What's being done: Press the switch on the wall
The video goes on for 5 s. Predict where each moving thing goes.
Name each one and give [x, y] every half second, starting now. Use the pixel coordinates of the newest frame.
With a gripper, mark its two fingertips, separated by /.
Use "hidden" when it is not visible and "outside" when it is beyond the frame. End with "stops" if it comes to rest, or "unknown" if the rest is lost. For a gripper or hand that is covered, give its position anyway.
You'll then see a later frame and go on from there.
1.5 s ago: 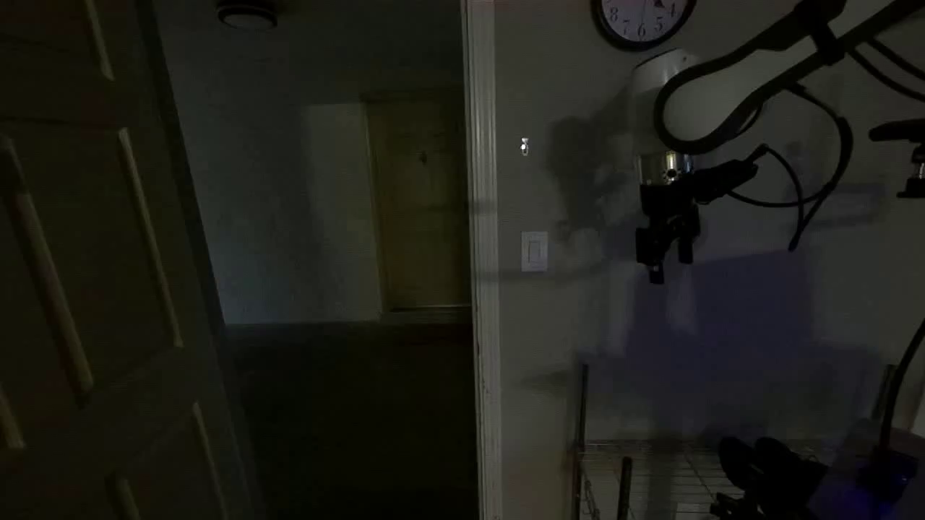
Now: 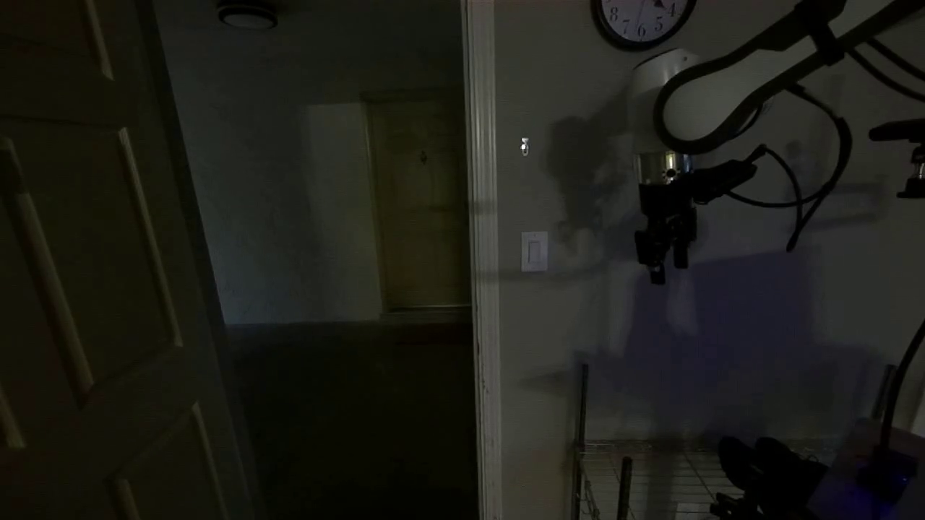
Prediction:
black robot gripper: [658, 283]/[681, 267] [624, 283]/[634, 276] [593, 282]/[598, 279] [571, 276]/[576, 273] [556, 267]/[560, 265] [544, 263]/[547, 262] [540, 259]/[544, 257] [539, 256]/[542, 255] stops

